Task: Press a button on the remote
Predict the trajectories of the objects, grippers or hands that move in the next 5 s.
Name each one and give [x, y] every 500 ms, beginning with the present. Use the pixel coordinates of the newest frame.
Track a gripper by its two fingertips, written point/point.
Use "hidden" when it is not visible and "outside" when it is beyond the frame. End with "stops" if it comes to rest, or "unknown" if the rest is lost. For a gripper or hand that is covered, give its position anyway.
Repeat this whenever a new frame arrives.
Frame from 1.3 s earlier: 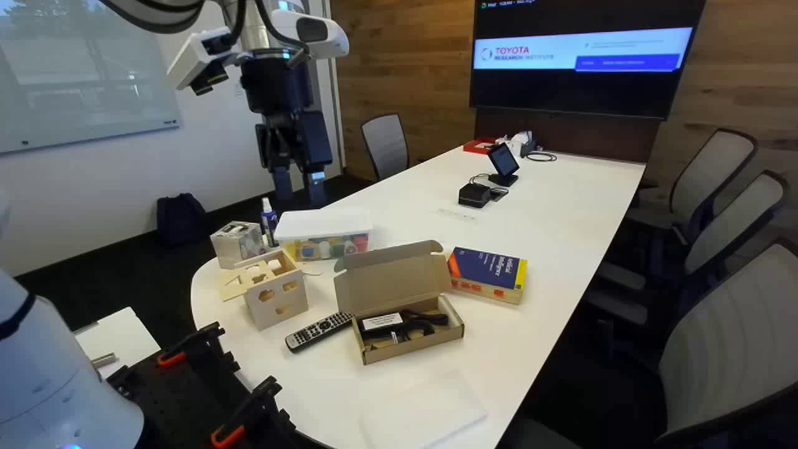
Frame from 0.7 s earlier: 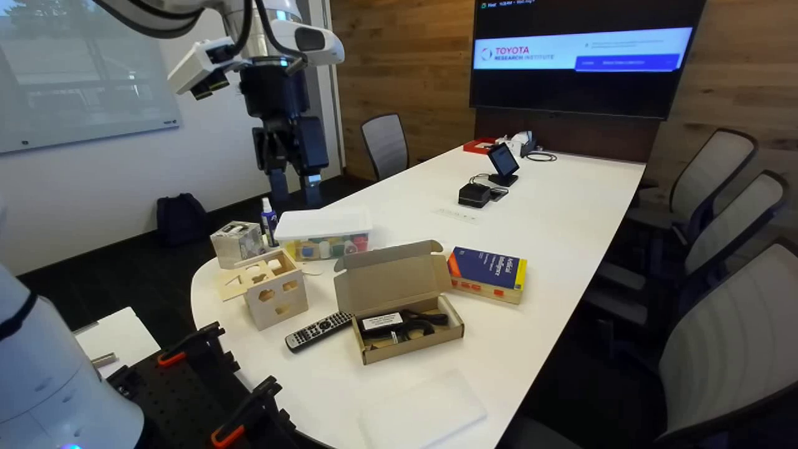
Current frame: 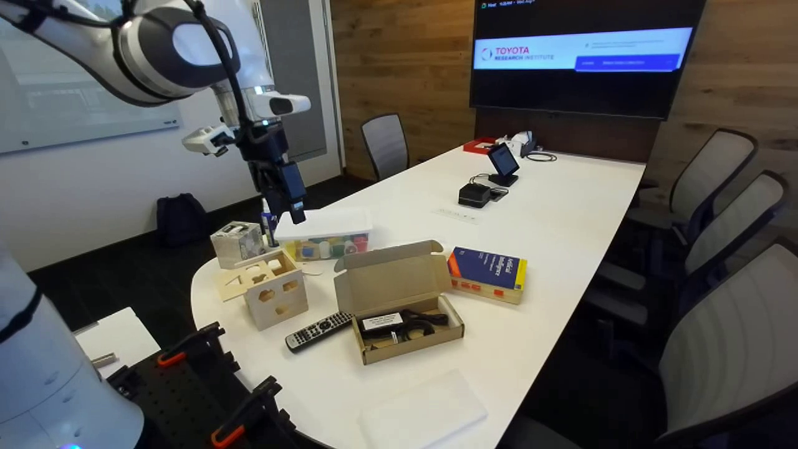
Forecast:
gripper: [301, 221]/[279, 213] [311, 240]/[289, 230] [323, 266]/[304, 255] [316, 289]/[310, 284] [318, 301]/[318, 301] [323, 312]/[323, 312] [325, 322]/[325, 322] stops

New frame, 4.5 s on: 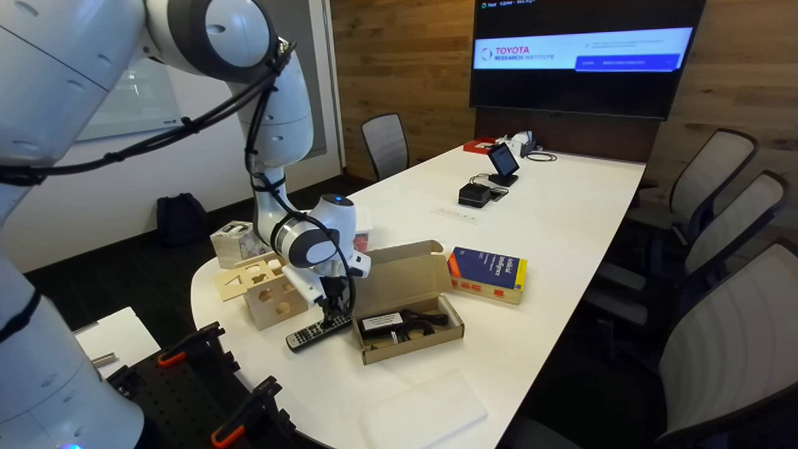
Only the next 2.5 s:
gripper: [330, 323]/[330, 323] [330, 323]/[330, 323] [330, 323]/[330, 323] [331, 323]/[331, 322] [343, 296]/[343, 296] [354, 256]/[344, 252]

